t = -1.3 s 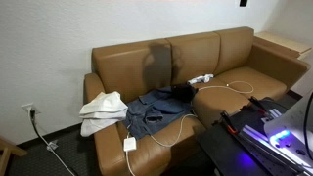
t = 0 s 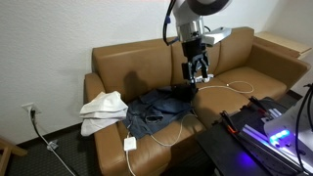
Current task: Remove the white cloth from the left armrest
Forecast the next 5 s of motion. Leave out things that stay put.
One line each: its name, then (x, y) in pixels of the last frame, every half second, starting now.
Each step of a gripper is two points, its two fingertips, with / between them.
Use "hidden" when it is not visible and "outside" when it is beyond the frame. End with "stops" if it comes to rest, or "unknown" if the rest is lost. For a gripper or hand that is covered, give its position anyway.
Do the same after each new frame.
white cloth: (102, 112) (102, 112) (102, 112) (102, 112) (102, 112) (102, 112) (102, 112) (101, 105) (100, 97) (113, 99) (127, 100)
robot gripper: (193, 87)/(205, 81) (189, 94)/(202, 87) (152, 117)/(170, 109) (120, 104)/(138, 98) (116, 102)/(131, 96) (110, 101)/(121, 98) (104, 101)/(111, 100) (102, 92)/(108, 91) (102, 82)/(105, 82) (114, 85)/(117, 84) (126, 87)/(129, 87)

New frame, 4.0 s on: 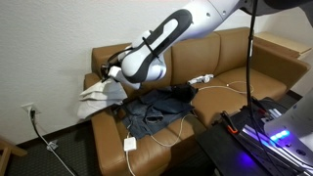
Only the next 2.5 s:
white cloth: (100, 97) (113, 99) (127, 100) (133, 103) (129, 106) (130, 107)
robot gripper: (102, 82)/(105, 82) (114, 85)/(117, 84) (126, 87)/(129, 87) (131, 92)/(133, 91) (121, 97)/(127, 96) (120, 95)/(133, 95)

